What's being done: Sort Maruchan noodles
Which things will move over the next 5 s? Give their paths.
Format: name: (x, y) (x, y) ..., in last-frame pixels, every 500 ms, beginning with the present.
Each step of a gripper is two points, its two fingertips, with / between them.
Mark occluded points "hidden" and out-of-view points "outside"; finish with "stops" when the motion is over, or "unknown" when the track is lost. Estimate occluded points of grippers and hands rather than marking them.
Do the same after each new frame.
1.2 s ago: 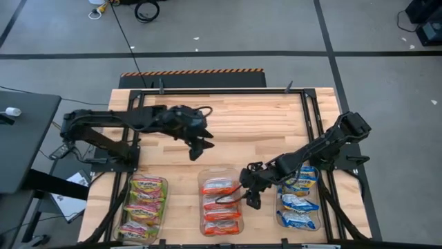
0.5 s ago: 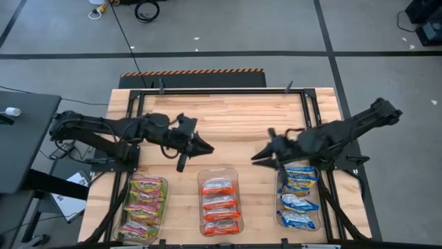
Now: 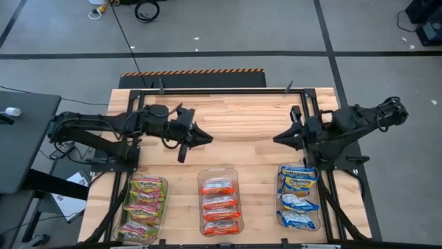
robot's left gripper: (214, 138)/(213, 140) (197, 144)/(197, 146) (179, 147)/(178, 150) (167, 148)/(166, 151) (172, 150)/(171, 152) stops
robot's right gripper: (273, 142)/(273, 140) (268, 139)/(267, 137) (286, 135)/(285, 133) (280, 139)/(280, 137) (278, 138)/(277, 136) (276, 141)/(276, 139) stops

